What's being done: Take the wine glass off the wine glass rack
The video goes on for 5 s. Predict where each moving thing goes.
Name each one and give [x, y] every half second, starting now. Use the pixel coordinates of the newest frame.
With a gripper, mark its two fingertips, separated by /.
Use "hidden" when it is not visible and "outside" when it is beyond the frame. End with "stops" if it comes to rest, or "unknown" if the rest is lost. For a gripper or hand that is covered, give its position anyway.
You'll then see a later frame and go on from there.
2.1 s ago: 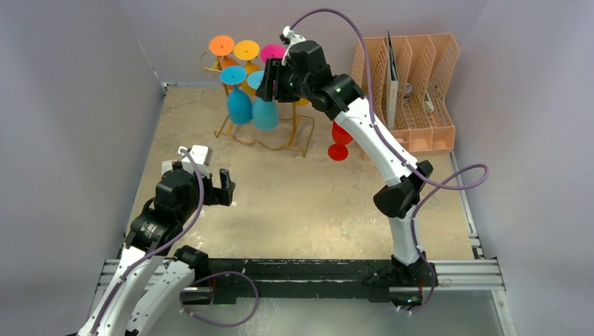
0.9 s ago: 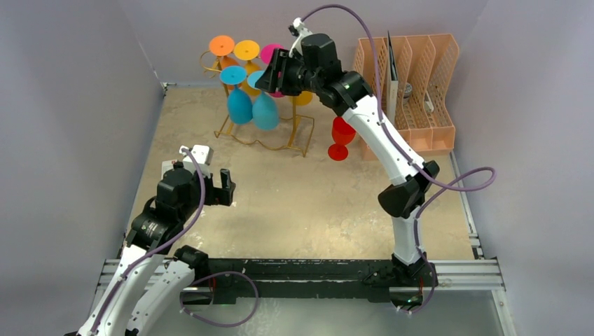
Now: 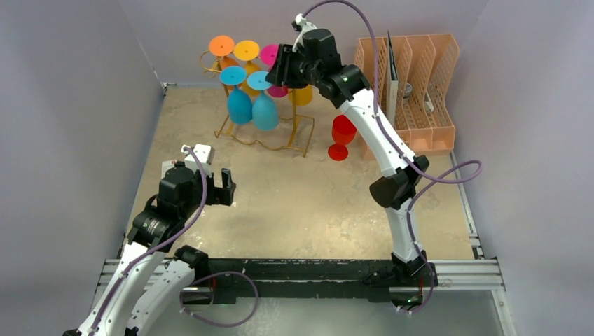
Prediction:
light blue wine glass: [263, 104] [263, 103] [266, 99] [270, 92] [269, 91] [267, 93] [266, 94] [261, 100] [263, 126] [264, 146] [264, 156]
robot's left gripper: [204, 179]/[234, 184] [204, 179]/[234, 184] [204, 179]/[234, 184] [204, 179]/[234, 184] [204, 179]/[234, 184] [204, 179]/[234, 184] [204, 179]/[234, 185] [204, 180]/[234, 185] [196, 182]/[226, 185] [223, 170]/[247, 178] [251, 172]/[262, 177]
robot's right gripper: [267, 78]/[279, 78] [266, 80]/[275, 80] [266, 79]/[270, 79] [268, 70]/[268, 70] [267, 71]/[267, 71] [266, 72]/[266, 72] [266, 72]/[266, 72] [262, 77]/[262, 77] [267, 91]/[267, 91] [266, 145]/[266, 145] [267, 145]/[267, 145]

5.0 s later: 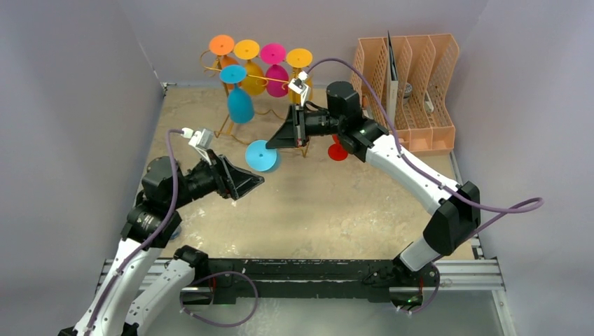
light blue wine glass: [264, 157] [260, 156] [259, 159] [260, 161] [261, 162] [263, 163] [263, 164] [259, 161] [252, 157] [254, 160] [268, 178]
robot's left gripper: [253, 172]/[263, 177] [262, 167]/[265, 168] [258, 166]/[263, 167] [259, 167]/[260, 167] [256, 165]/[259, 165] [260, 166]/[260, 166] [262, 167]/[265, 168] [264, 168]/[266, 169] [264, 170]/[264, 170] [262, 188]/[263, 189] [265, 213]/[265, 214]
robot's right gripper: [267, 145]/[267, 145] [265, 144]/[265, 144] [264, 146]/[264, 146] [264, 148]/[264, 148] [265, 151]/[265, 151] [265, 152]/[266, 152] [265, 153]/[265, 153] [264, 152]/[264, 152] [263, 152]/[264, 151] [277, 146]/[280, 141] [284, 148]/[294, 142]

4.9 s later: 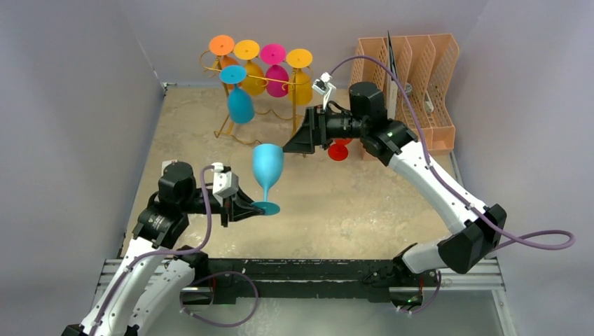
light blue wine glass: [267, 175] [274, 191] [274, 190] [275, 189] [275, 188] [275, 188] [276, 188] [296, 181] [322, 173] [342, 166] [353, 159]
robot's left gripper: [265, 209]/[265, 210] [263, 225]/[263, 226] [263, 225]/[262, 226] [263, 223]/[263, 224] [263, 221]/[263, 223] [263, 220]/[263, 222] [263, 207]/[261, 230] [252, 182]/[261, 211] [218, 167]/[245, 180] [199, 170]/[230, 175] [200, 172]/[231, 177]
robot's right gripper: [284, 148]/[294, 143] [280, 149]/[290, 147] [277, 153]/[282, 155] [278, 159]/[280, 161] [276, 164]/[276, 164] [276, 164]/[276, 164] [274, 167]/[274, 167] [280, 160]/[280, 160] [312, 155]/[312, 155] [337, 154]/[337, 154] [347, 150]/[347, 150]

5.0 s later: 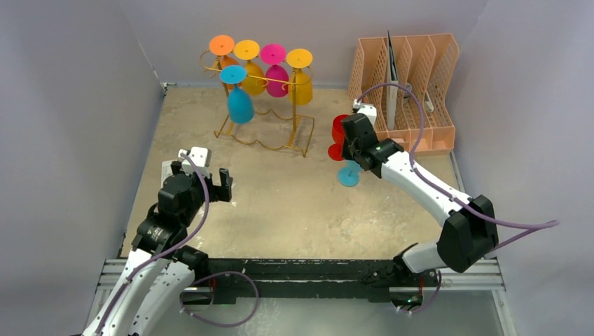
robot's left gripper: [200, 172]/[231, 177] [203, 173]/[234, 178] [205, 173]/[235, 179] [206, 173]/[235, 179] [206, 173]/[236, 180] [206, 173]/[236, 179] [205, 173]/[235, 179] [206, 152]/[234, 150] [208, 114]/[226, 103] [211, 88]/[219, 72] [213, 77]/[218, 65]
robot's right gripper: [348, 149]/[348, 149] [347, 145]/[347, 145] [348, 144]/[348, 144] [348, 142]/[348, 142] [345, 142]/[352, 142] [336, 134]/[352, 134] [303, 125]/[318, 123] [290, 136]/[303, 131] [302, 142]/[316, 135] [308, 147]/[323, 140] [310, 145]/[325, 138]

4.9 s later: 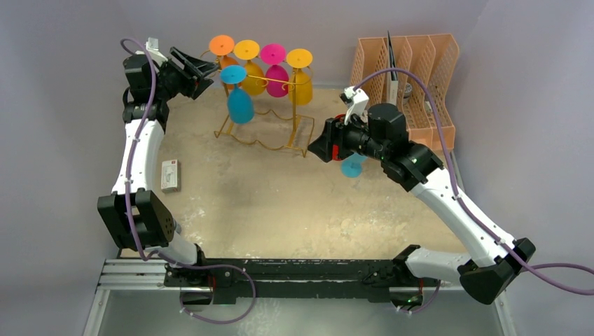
blue wine glass: [238, 97] [238, 97] [238, 97] [237, 97] [233, 96] [230, 96] [228, 100] [236, 131] [250, 162] [261, 160] [264, 162]
robot's left gripper: [212, 77]/[217, 65] [220, 76]/[225, 66] [224, 74]/[227, 67] [227, 74]/[229, 70] [225, 72]/[226, 71] [226, 73]/[226, 72] [223, 76]/[223, 75] [216, 106]/[217, 106] [253, 152]/[254, 151] [258, 151]/[258, 151] [260, 154]/[261, 154]
robot's right gripper: [309, 146]/[325, 138] [310, 145]/[326, 137] [311, 148]/[327, 140] [312, 149]/[328, 141] [312, 149]/[328, 141] [312, 148]/[329, 140] [312, 149]/[329, 142] [310, 146]/[326, 139] [293, 147]/[306, 143] [276, 156]/[283, 156] [273, 156]/[275, 156]

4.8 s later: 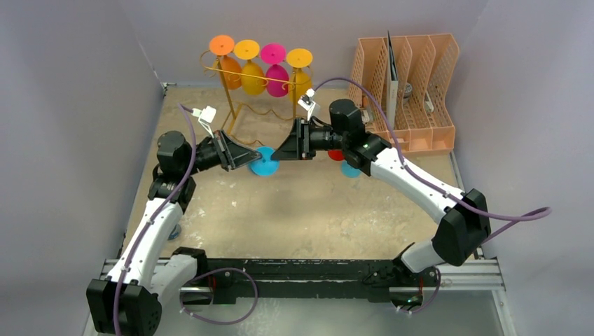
robot's left gripper: [260, 154]/[261, 154] [261, 153]/[262, 153] [260, 162]/[265, 162] [264, 171]/[265, 171] [265, 172]/[266, 172] [263, 178]/[263, 178] [262, 190]/[262, 191] [259, 201]/[259, 202] [256, 195]/[256, 196] [257, 201]/[257, 202] [259, 208]/[259, 209]
robot's right gripper: [272, 157]/[276, 157] [274, 155]/[274, 155] [275, 154]/[275, 154] [275, 155]/[275, 155] [274, 156]/[274, 156] [271, 155]/[276, 154] [279, 147]/[287, 142] [296, 147]/[311, 141] [317, 135]/[334, 132] [300, 131]/[308, 131] [286, 137]/[290, 138]

